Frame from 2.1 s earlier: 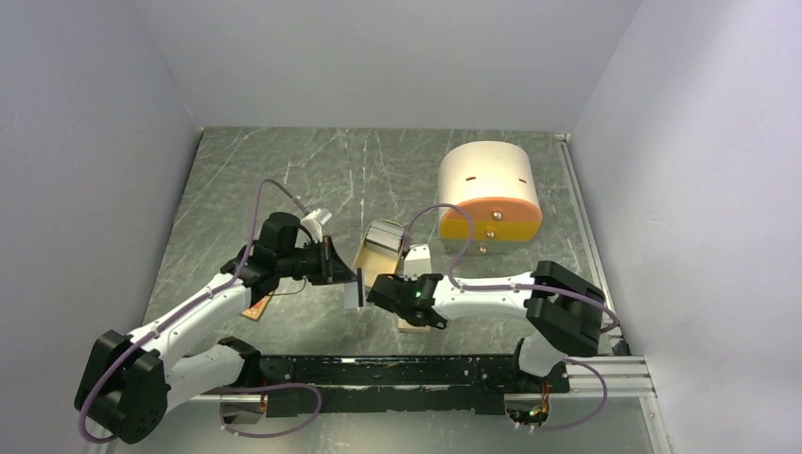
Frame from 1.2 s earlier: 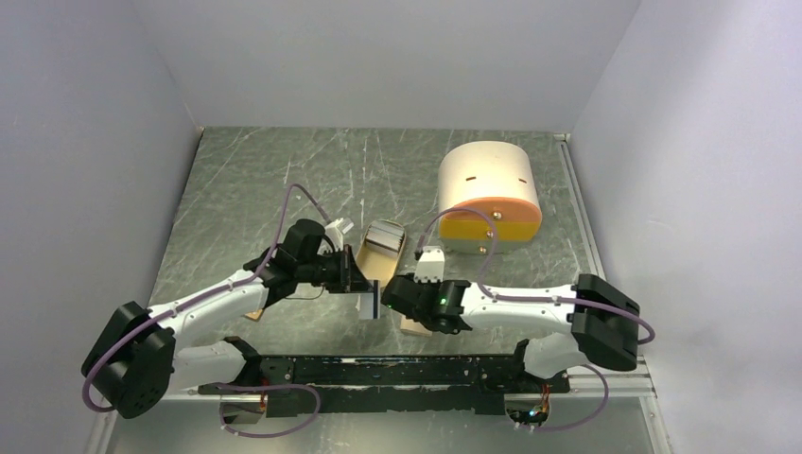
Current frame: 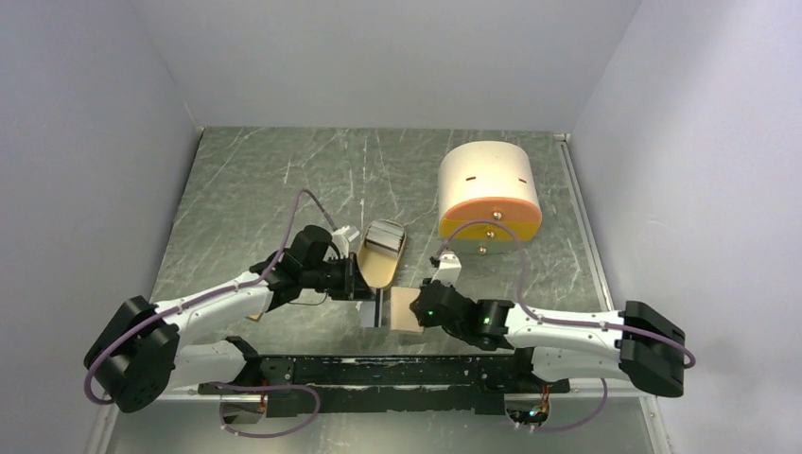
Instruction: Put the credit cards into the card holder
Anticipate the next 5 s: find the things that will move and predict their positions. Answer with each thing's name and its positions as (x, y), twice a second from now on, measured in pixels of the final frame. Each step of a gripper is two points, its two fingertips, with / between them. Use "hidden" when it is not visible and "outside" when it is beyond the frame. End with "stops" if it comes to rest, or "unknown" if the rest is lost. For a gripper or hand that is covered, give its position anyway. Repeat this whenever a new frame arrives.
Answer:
grey credit card with black stripe: (372, 310) (381, 299) (386, 322) (387, 323) (372, 306) (356, 288) (371, 295) (384, 301) (384, 300) (381, 302) (370, 309)
tan card holder with blue sleeves: (406, 310) (405, 311) (403, 314) (401, 311) (391, 317) (379, 325) (381, 323) stops
robot's left gripper: (374, 297)/(375, 297) (384, 291)/(385, 291) (389, 312)/(390, 311) (394, 313)/(395, 313) (357, 272)/(358, 272) (356, 274)/(357, 274) (373, 289)/(374, 289) (387, 289)/(388, 289) (392, 289)/(392, 289) (380, 287)/(380, 287) (365, 293)/(365, 293)
robot's right gripper: (414, 305)/(415, 304) (412, 304)/(413, 304) (410, 309)/(411, 309) (413, 305)/(414, 305) (396, 304)/(396, 304) (399, 298)/(399, 298) (428, 309)/(437, 310) (409, 292)/(428, 292) (382, 312)/(392, 311) (388, 318)/(401, 316) (399, 325)/(411, 323)

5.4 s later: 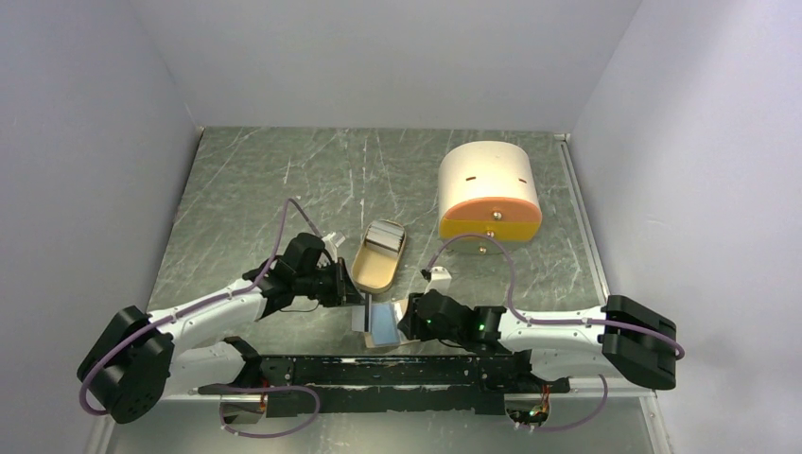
robot's left gripper: (363, 301)/(364, 301) (362, 305)/(363, 305) (363, 306)/(363, 306) (361, 307)/(361, 307) (354, 302)/(355, 302) (354, 303)/(355, 302) (356, 297)/(356, 297) (358, 310)/(359, 310) (361, 311)/(362, 311) (361, 315)/(362, 315) (364, 318)/(365, 317)
robot's right gripper: (399, 324)/(410, 323) (400, 324)/(411, 322) (390, 323)/(408, 320) (371, 328)/(394, 320) (378, 322)/(389, 318) (385, 318)/(388, 318) stops

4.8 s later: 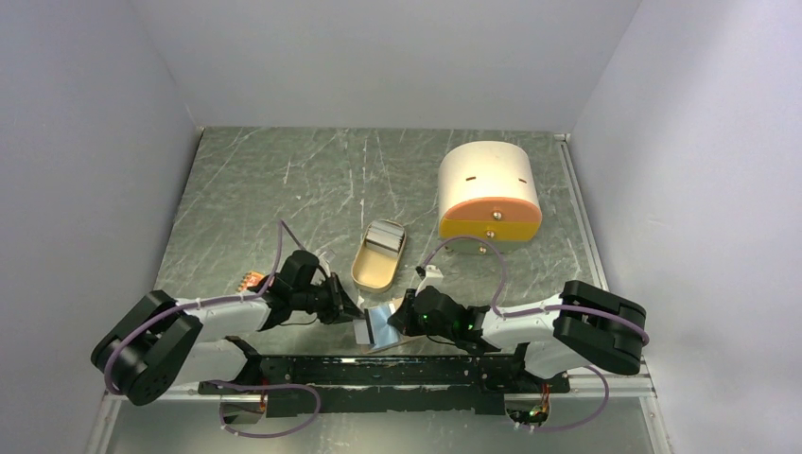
grey credit card with black stripe: (363, 329) (366, 328) (369, 327) (386, 322) (399, 315) (400, 314) (397, 311) (400, 308) (404, 309) (405, 310) (407, 315)
robot's left gripper: (364, 317)/(364, 316) (364, 319)/(364, 319) (370, 316)/(370, 316) (387, 309)/(387, 308) (405, 300)/(406, 300) (403, 304)/(403, 304) (401, 300)/(401, 300) (385, 285)/(393, 282) (366, 307)/(373, 306) (365, 317)/(369, 316) (367, 319)/(370, 318)
robot's right gripper: (389, 320)/(391, 320) (389, 320)/(391, 320) (391, 319)/(399, 318) (394, 311)/(407, 309) (394, 314)/(407, 311) (404, 302)/(415, 302) (404, 307)/(405, 307) (407, 301)/(407, 301) (411, 306)/(411, 306) stops

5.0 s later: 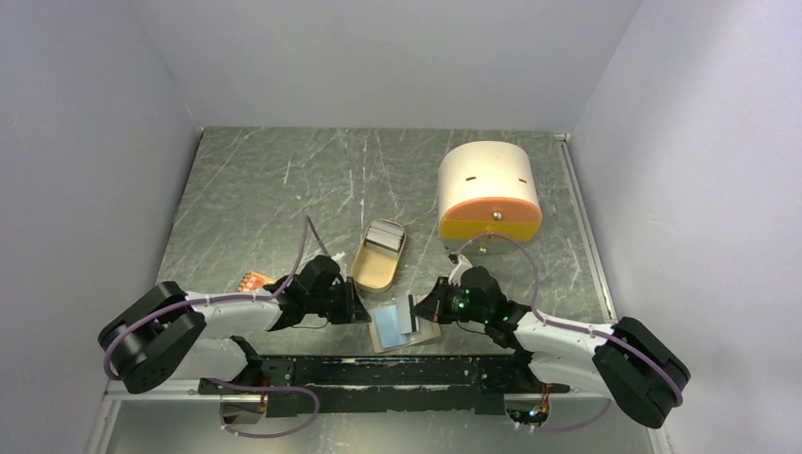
robot's right gripper: (412, 310)/(412, 310) (413, 315)/(413, 315) (413, 316)/(413, 316) (414, 318)/(414, 318) (416, 320)/(416, 320) stops

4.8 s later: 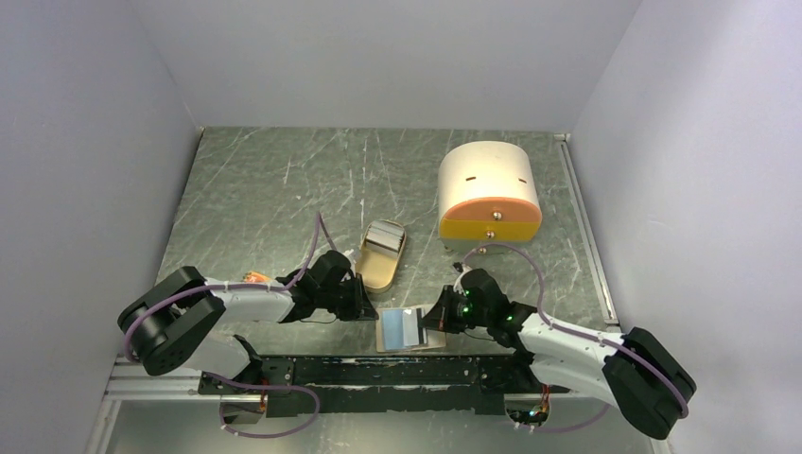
grey credit card with black stripe: (414, 326) (412, 327) (412, 327) (413, 327) (412, 326) (411, 325) (409, 324) (406, 324) (399, 324) (394, 323) (391, 323)
robot's left gripper: (375, 317)/(377, 316) (376, 317)/(378, 316) (376, 317)/(378, 316) (373, 324)/(378, 323) (379, 330)/(387, 327) (386, 326)/(393, 324) (392, 324)/(392, 324) (386, 324)/(387, 324) stops
robot's right gripper: (420, 325)/(421, 325) (417, 325)/(418, 325) (417, 324)/(423, 326) (417, 325)/(423, 326) (415, 322)/(420, 323) (414, 321)/(419, 323) (413, 319)/(423, 321) (414, 318)/(424, 321) (400, 320)/(409, 322) stops

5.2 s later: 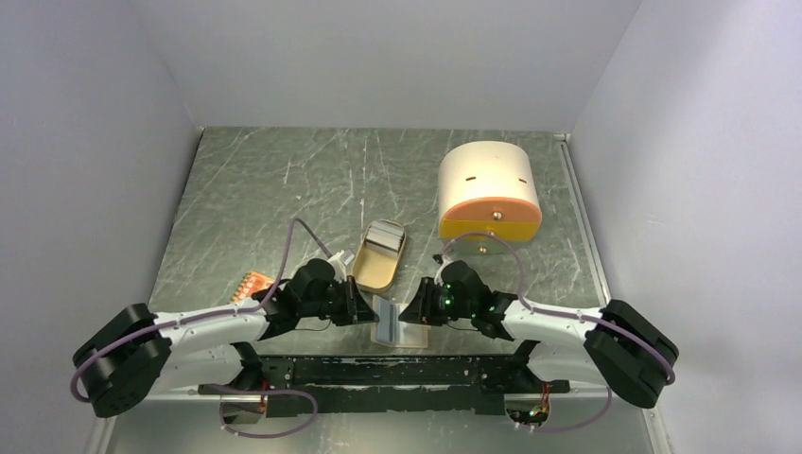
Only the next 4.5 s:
robot's right gripper: (399, 317)/(405, 319) (391, 324)/(394, 325) (390, 324)/(393, 325) (393, 325)/(397, 325) (396, 316)/(402, 316) (405, 307)/(415, 308) (392, 282)/(407, 280) (376, 248)/(400, 234) (381, 254)/(404, 231) (381, 248)/(403, 224)

